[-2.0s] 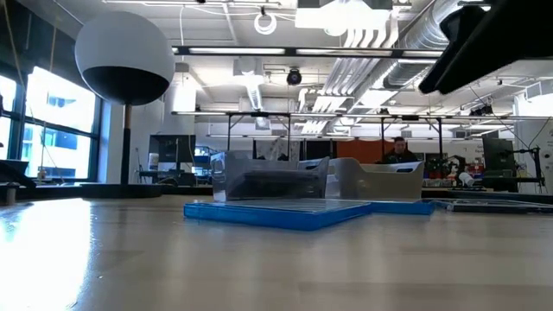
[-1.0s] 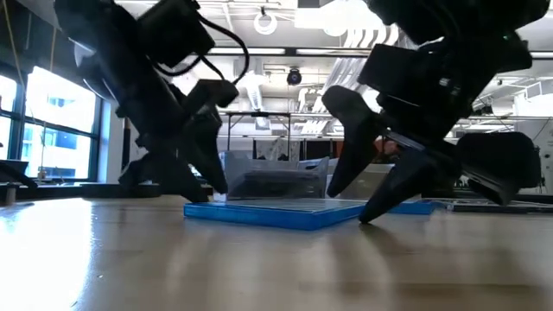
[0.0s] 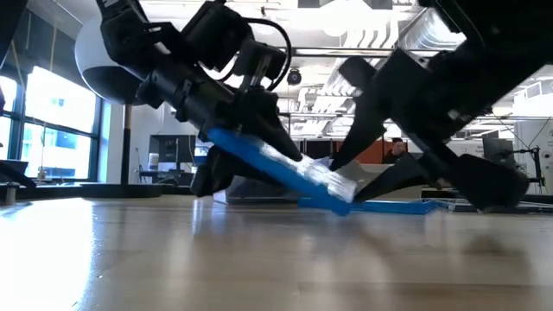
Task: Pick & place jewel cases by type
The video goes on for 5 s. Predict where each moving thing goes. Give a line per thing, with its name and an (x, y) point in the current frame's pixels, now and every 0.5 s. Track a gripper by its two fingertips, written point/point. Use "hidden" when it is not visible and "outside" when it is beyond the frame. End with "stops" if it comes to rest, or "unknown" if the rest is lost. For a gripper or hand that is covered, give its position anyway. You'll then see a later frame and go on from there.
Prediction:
translucent blue disc case: (282, 171) (335, 138) (351, 85) (348, 94) (353, 125) (362, 145) (371, 166) (375, 175) stops
translucent blue disc case: (367, 206) (367, 206) (367, 206) (367, 206) (367, 206) (367, 206) (367, 206) (371, 208) (377, 212) (385, 217) (403, 224)
robot's left gripper: (284, 185)/(296, 163) (303, 160)/(303, 160) (348, 79)/(349, 78) (338, 103)/(339, 103) (339, 141)/(340, 141) (335, 140)/(342, 142) (354, 81)/(364, 79) (317, 18)/(326, 11) (283, 32)/(289, 24) (268, 15)/outside (239, 27)/(227, 18)
robot's right gripper: (353, 195)/(333, 168) (411, 144)/(395, 110) (479, 17)/outside (497, 80)/(471, 72) (519, 107)/(487, 98) (520, 108)/(488, 99) (494, 108)/(471, 98) (404, 187)/(399, 176) (382, 200)/(378, 194) (449, 207)/(424, 210) (429, 111)/(411, 114)

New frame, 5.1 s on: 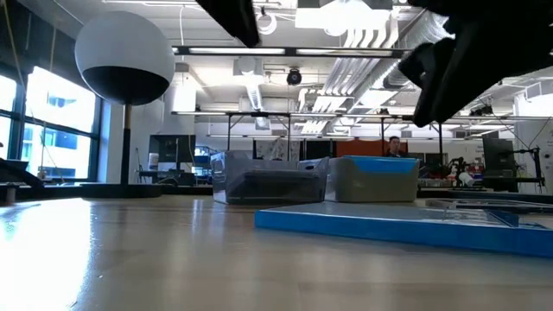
translucent blue disc case: (406, 225) (406, 225) (405, 225) (404, 225) (404, 225) (406, 225) (411, 208) (417, 179) (425, 145) (397, 60) (369, 39)
robot's left gripper: (254, 45)/(241, 35) (329, 139)/(323, 147) (330, 186)/(323, 208) (331, 189)/(319, 213) (328, 199)/(313, 224) (330, 201)/(313, 229) (353, 189)/(345, 219) (351, 166)/(345, 194) (344, 163)/(343, 171) (318, 90)/(318, 90) outside
robot's right gripper: (437, 115)/(420, 119) (444, 153)/(431, 163) (431, 183)/(422, 189) (416, 183)/(409, 188) (421, 189)/(415, 196) (416, 202)/(411, 216) (419, 201)/(411, 223) (452, 194)/(434, 221) (441, 188)/(423, 213) (430, 76)/(406, 111) outside/(505, 123)

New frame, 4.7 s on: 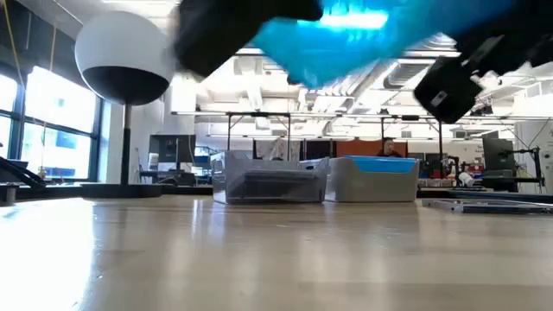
translucent blue disc case: (376, 13) (365, 56) (354, 99) (352, 121) (359, 149) (373, 159) stops
translucent blue disc case: hidden hidden hidden hidden hidden hidden hidden hidden hidden (480, 228) (463, 226)
robot's left gripper: (315, 8)/(315, 8) (370, 24)/(370, 24) (346, 106)/(346, 106) (340, 129)/(341, 129) (335, 121)/(343, 125) (374, 73)/(385, 72) (312, 11)/(320, 13) (274, 22)/(281, 21) (276, 23)/(283, 21) (270, 26)/(276, 24) (261, 35)/(267, 30)
robot's right gripper: (468, 34)/(433, 76) outside/(533, 168) outside outside outside outside outside outside outside (391, 198)/(366, 180) (444, 129)/(393, 124)

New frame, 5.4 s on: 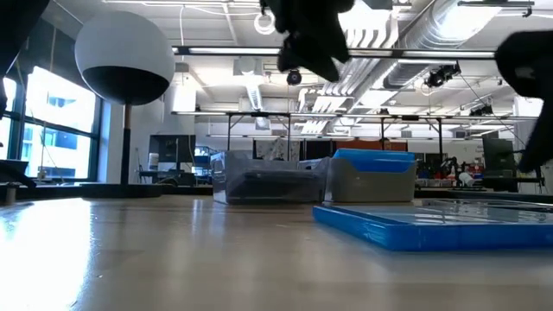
translucent blue disc case: (449, 225) (459, 208) (468, 192) (481, 173) (505, 152) (486, 113) (405, 63) (380, 120) (376, 153) (384, 153) (384, 153)
robot's left gripper: (332, 79)/(340, 62) (357, 191)/(374, 178) (369, 226)/(391, 207) (390, 213)/(412, 185) (408, 175)/(433, 138) (386, 48)/(397, 11) outside outside outside stops
robot's right gripper: outside/(535, 157) outside/(521, 205) outside/(494, 200) (504, 222)/(461, 184) (506, 166)/(490, 147) outside/(548, 81) (393, 66)/(392, 63) (380, 122)/(379, 121) (373, 155)/(368, 148) (396, 143)/(386, 128) (414, 111)/(406, 99)

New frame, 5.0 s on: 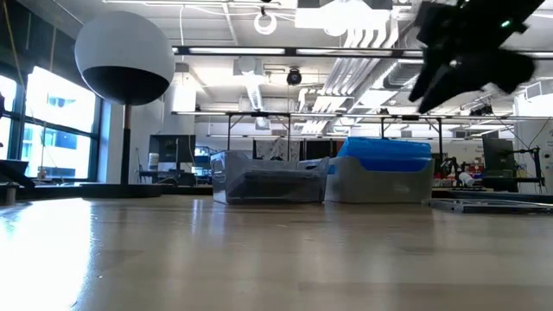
clear and black CD jewel case: (491, 206) (491, 206) (491, 206) (491, 206) (477, 214) (459, 224) stops
robot's left gripper: outside outside outside outside outside outside (301, 14)/outside (267, 106)/(259, 106) (281, 143)/(274, 145) (325, 145)/(331, 137) (326, 148)/(325, 145)
robot's right gripper: (414, 111)/(406, 99) (410, 67)/(406, 78) (448, 167)/(454, 167) (457, 195)/(462, 194) (462, 204)/(453, 205) (483, 180)/(436, 185) (503, 161)/(467, 155) (541, 177)/(503, 171) (546, 202)/(506, 198) (535, 203)/(496, 197) (526, 201)/(489, 195)

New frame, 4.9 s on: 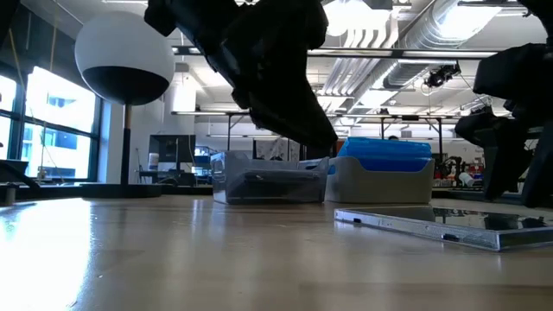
clear and black CD jewel case: (456, 225) (456, 225) (465, 226) (475, 227) (498, 178) (504, 152) (498, 151) (415, 121) (312, 84) (284, 107) (274, 147)
robot's left gripper: (325, 149)/(331, 141) (331, 151)/(320, 153) (373, 202)/(355, 226) (423, 200)/(408, 227) (465, 119)/(457, 143) (442, 123)/(435, 142) (448, 131)/(443, 138) (405, 138)/(404, 141) (290, 65)/(289, 67) (269, 107)/(269, 108) (265, 134)/(266, 135)
robot's right gripper: (531, 202)/(493, 196) (528, 202)/(493, 202) (548, 219)/(507, 216) (547, 230)/(503, 227) outside/(509, 228) outside/(513, 219) outside/(504, 220) (543, 201)/(493, 199) (518, 152)/(481, 159) (516, 159)/(484, 165) (508, 160)/(476, 164)

